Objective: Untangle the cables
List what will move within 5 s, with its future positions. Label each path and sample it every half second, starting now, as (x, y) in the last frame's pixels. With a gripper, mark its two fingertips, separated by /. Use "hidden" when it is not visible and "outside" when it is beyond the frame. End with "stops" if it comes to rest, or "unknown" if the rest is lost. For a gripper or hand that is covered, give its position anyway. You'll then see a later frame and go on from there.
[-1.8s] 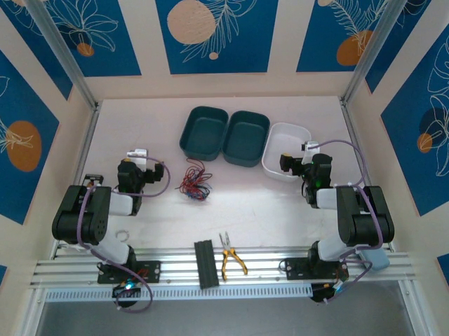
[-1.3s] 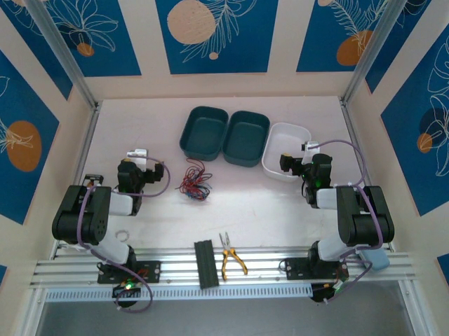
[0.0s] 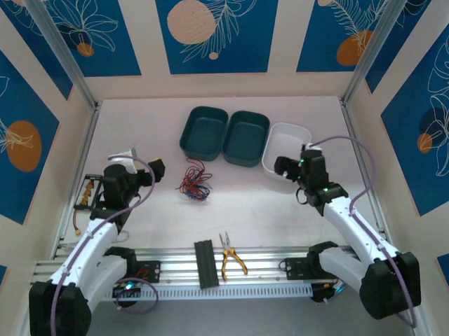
red cable: (195, 178) (195, 178) (195, 178) (195, 178) (208, 183) (215, 182) (219, 183) stops
red cable: (194, 183) (194, 183) (194, 183) (194, 183) (207, 187) (214, 185) (217, 186) stops
black cable: (196, 187) (196, 187) (196, 187) (196, 187) (208, 192) (216, 191) (222, 192) stops
blue cable: (197, 191) (197, 191) (197, 191) (197, 191) (207, 196) (215, 195) (222, 196) stops
robot's left gripper: (136, 164)/(159, 160) (163, 185)/(182, 180) (177, 182)/(190, 177) (183, 180)/(190, 177) (200, 181)/(203, 181) (201, 179)/(203, 179) (190, 176)/(196, 176) (188, 177)/(200, 177) (190, 177)/(208, 176) (188, 181)/(206, 178) (186, 182)/(205, 179)
robot's right gripper: (283, 161)/(307, 167) (238, 189)/(258, 190) (211, 189)/(224, 188) (202, 186)/(210, 185) (220, 192)/(220, 192) (239, 197)/(239, 197) (252, 195)/(252, 195) (247, 187)/(257, 190) (228, 177)/(231, 178) (219, 177)/(221, 178) (216, 177)/(220, 178)

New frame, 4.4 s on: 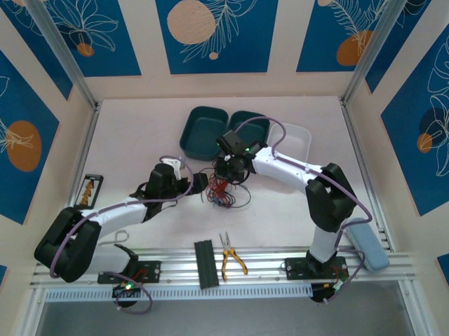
red cable: (220, 183) (219, 184) (219, 184) (218, 183) (218, 182) (218, 180) (218, 174) (217, 168) (217, 160) (217, 150) (224, 144)
black cable: (223, 192) (223, 192) (223, 192) (223, 192) (223, 192) (223, 192) (221, 192) (219, 192) (217, 192) stops
blue cable: (224, 197) (224, 197) (223, 197) (223, 197) (223, 197) (223, 197) (220, 197) (217, 196) (215, 196) stops
robot's left gripper: (188, 181)/(207, 178) (186, 182)/(205, 179) (187, 183)/(205, 180) (193, 184)/(208, 180) (200, 183)/(211, 180) (200, 183)/(211, 180) (200, 183)/(212, 181) (200, 184)/(211, 181) (201, 183)/(212, 181) (200, 184)/(211, 181) (197, 185)/(213, 182)
robot's right gripper: (220, 177)/(221, 177) (216, 177)/(220, 178) (215, 178)/(218, 179) (215, 174)/(215, 174) (214, 168)/(214, 168) (216, 158)/(216, 158) (215, 138)/(215, 138) (218, 125)/(218, 125) (221, 114)/(221, 114) (226, 101)/(226, 101) (245, 89)/(245, 89)

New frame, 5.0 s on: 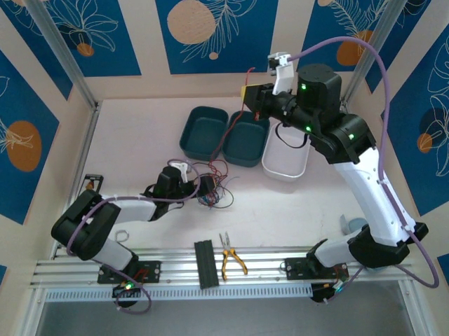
red cable: (224, 144) (240, 141) (241, 139) (259, 135) (262, 136) (257, 129) (257, 126) (259, 124) (276, 126) (286, 118) (298, 108)
red cable: (213, 183) (218, 183) (218, 183) (247, 187) (256, 189) (254, 188) (244, 187) (235, 186) (227, 186) (223, 186) (221, 187)
black cable: (213, 191) (217, 190) (217, 190) (245, 189) (254, 189) (252, 191) (243, 192) (233, 190) (225, 187) stops
blue cable: (212, 195) (215, 194) (215, 194) (249, 194) (260, 195) (257, 196) (249, 197) (239, 194) (230, 193) (227, 193) (226, 192)
robot's left gripper: (197, 185)/(214, 182) (192, 174)/(209, 174) (190, 178)/(208, 178) (195, 183)/(213, 183) (216, 177)/(233, 189) (249, 172)/(264, 190) (244, 176)/(257, 188) (224, 191)/(236, 198) (218, 191)/(222, 192) (210, 190)/(222, 192) (194, 184)/(214, 188)
robot's right gripper: (245, 89)/(245, 89) (273, 77)/(273, 77) (272, 72)/(272, 72) (278, 53)/(278, 53) (272, 56)/(272, 56) (264, 55)/(264, 55) (265, 56)/(265, 56) (284, 51)/(284, 51) (312, 48)/(312, 48) (324, 44)/(324, 44) (309, 27)/(309, 27)

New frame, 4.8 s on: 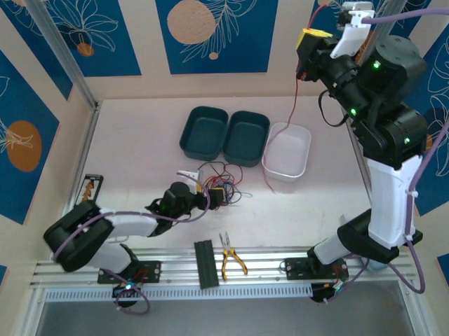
red cable: (290, 112) (308, 103) (314, 103) (307, 122) (302, 142) (290, 148) (293, 149) (295, 150) (294, 152) stops
robot's left gripper: (202, 185)/(221, 189) (180, 185)/(202, 189) (172, 187)/(195, 191) (172, 184)/(196, 188) (171, 185)/(195, 188) (174, 184)/(198, 188) (177, 184)/(200, 188) (180, 187)/(204, 191) (183, 188)/(206, 192) stops
robot's right gripper: (306, 32)/(306, 32) (324, 12)/(324, 12) (330, 29)/(330, 29) (331, 71)/(331, 71) (305, 113)/(305, 113) (278, 115)/(278, 115) (282, 118)/(283, 118) (286, 128)/(286, 128) (278, 142)/(282, 145) (288, 129)/(298, 135) (316, 149)/(323, 157)

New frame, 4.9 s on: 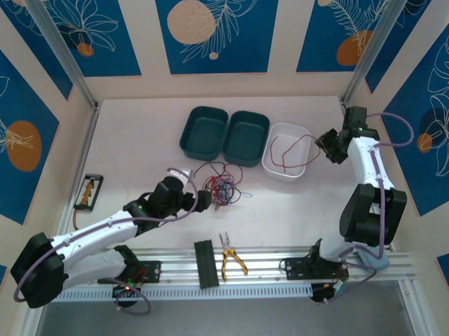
red cable: (293, 153) (293, 153) (293, 153) (290, 153) (283, 154) (279, 157) (281, 157) (283, 156) stops
robot's left gripper: (185, 188)/(208, 193) (187, 190)/(209, 194) (188, 190)/(210, 194) (188, 189)/(210, 194) (188, 189)/(210, 193) (187, 187)/(210, 192) (187, 187)/(209, 191) (184, 186)/(207, 189) (166, 188)/(187, 182) (161, 192)/(182, 184) (160, 193)/(181, 185)
robot's right gripper: (319, 146)/(327, 154) (312, 152)/(317, 158) (313, 155)/(318, 161) (314, 158)/(314, 158) (300, 150)/(300, 150) (290, 162)/(291, 162) (293, 153)/(302, 157) (283, 143)/(293, 148) (227, 167)/(236, 168) (207, 177)/(216, 177) (207, 177)/(217, 177)

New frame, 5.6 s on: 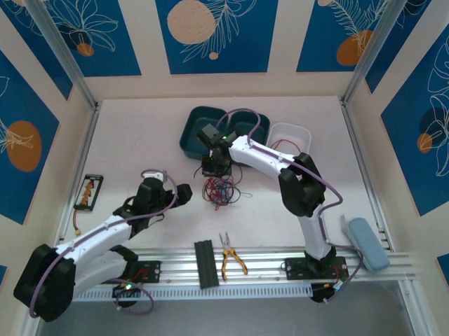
red cable: (220, 188) (220, 188) (219, 187) (214, 186) (207, 183) (203, 178) (200, 173) (200, 167) (201, 160) (202, 160) (203, 172)
black cable: (222, 186) (222, 186) (221, 186) (218, 187) (214, 189) (213, 191) (213, 190) (213, 190) stops
blue cable: (225, 192) (225, 192) (224, 192) (221, 192) (217, 193) (216, 194) stops
robot's left gripper: (167, 195)/(187, 189) (184, 192)/(200, 189) (203, 187)/(207, 186) (202, 174)/(202, 174) (197, 169)/(197, 169) (188, 152)/(188, 152) (182, 144)/(182, 144) (182, 134)/(182, 134) (184, 117)/(184, 117) (182, 117)/(182, 117) (163, 121)/(182, 126)
robot's right gripper: (210, 176)/(212, 176) (211, 166)/(211, 166) (214, 170)/(220, 171) (212, 175)/(224, 177) (208, 187)/(221, 189) (213, 190)/(226, 193) (213, 179)/(227, 180) (209, 176)/(220, 171) (195, 166)/(206, 158) (195, 160)/(197, 159) (209, 141)/(209, 141)

